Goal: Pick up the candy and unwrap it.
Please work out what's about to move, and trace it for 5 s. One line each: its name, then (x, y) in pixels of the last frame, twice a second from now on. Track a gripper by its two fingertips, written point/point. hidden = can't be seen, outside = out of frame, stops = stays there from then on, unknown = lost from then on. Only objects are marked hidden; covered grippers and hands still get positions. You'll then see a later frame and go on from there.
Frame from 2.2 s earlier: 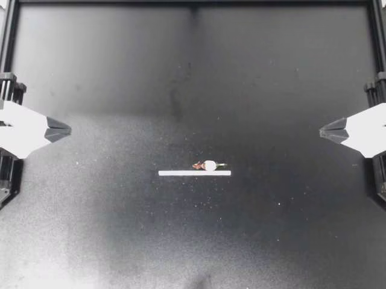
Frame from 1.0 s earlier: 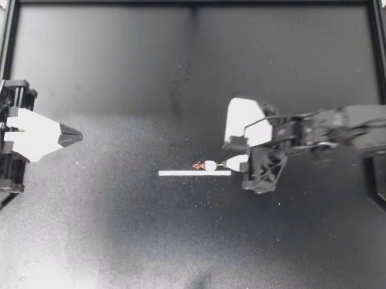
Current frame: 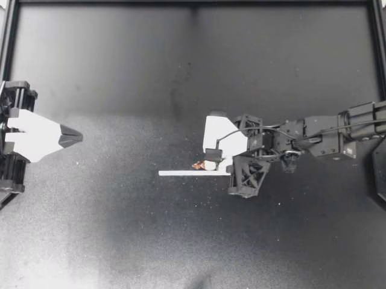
red, white and green candy wrapper: (209, 166) (200, 162) (190, 158) (185, 156) (184, 155) (185, 155) (188, 155) (189, 154) (188, 154) (186, 152) (187, 151)
robot's left gripper: (73, 136)/(72, 138) (89, 143)/(88, 146) (132, 135)/(130, 167) (157, 139)/(155, 171) (163, 145)/(162, 168) (163, 154)/(163, 154) (160, 156)/(160, 156) (167, 155)/(167, 155) (160, 154)/(160, 154) (165, 154)/(165, 154) (162, 155)/(162, 155)
robot's right gripper: (222, 170)/(224, 157) (221, 159)/(221, 159) (207, 155)/(207, 155) (202, 153)/(202, 153) (202, 153)/(202, 153) (203, 155)/(203, 155) (214, 156)/(214, 156) (201, 154)/(201, 154) (211, 155)/(211, 155) (205, 154)/(205, 154) (198, 171)/(201, 135)

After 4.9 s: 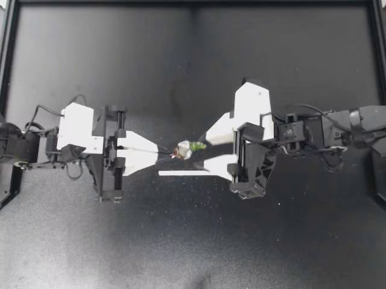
red, white and green candy wrapper: (187, 149) (185, 159) (182, 168) (182, 169) (179, 170) (177, 170) (173, 162) (175, 161) (180, 158) (184, 153) (195, 159)
round white candy: hidden hidden hidden hidden hidden hidden hidden hidden hidden (264, 269) (279, 287)
robot's left gripper: (163, 155)/(163, 155) (159, 158)/(159, 158) (158, 168)/(158, 168) (159, 168)/(159, 168) (159, 171)/(159, 171) (157, 170)/(156, 174) (159, 149)/(157, 184) (163, 137)/(166, 168) (164, 126)/(171, 155) (158, 136)/(161, 167) (157, 138)/(159, 158)
robot's right gripper: (199, 172)/(203, 134) (200, 171)/(201, 135) (190, 172)/(191, 135) (187, 180)/(187, 144) (186, 164)/(186, 160) (185, 163)/(185, 162) (184, 155)/(184, 154) (181, 153)/(181, 152) (186, 167)/(186, 166) (195, 148)/(195, 146) (198, 162)/(201, 136)

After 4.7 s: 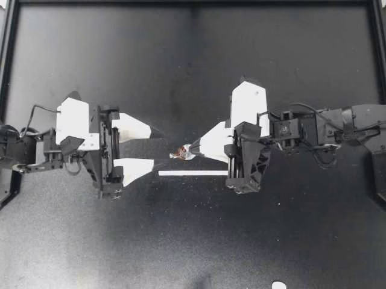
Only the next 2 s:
red, white and green candy wrapper: (186, 153) (201, 164) stops
robot's left gripper: (157, 133)/(160, 165) (155, 137)/(157, 156) (151, 132)/(152, 152) (145, 127)/(147, 148) (139, 121)/(139, 142)
robot's right gripper: (196, 149)/(197, 147) (200, 164)/(203, 135) (222, 158)/(222, 127) (232, 155)/(231, 123) (238, 151)/(237, 117)

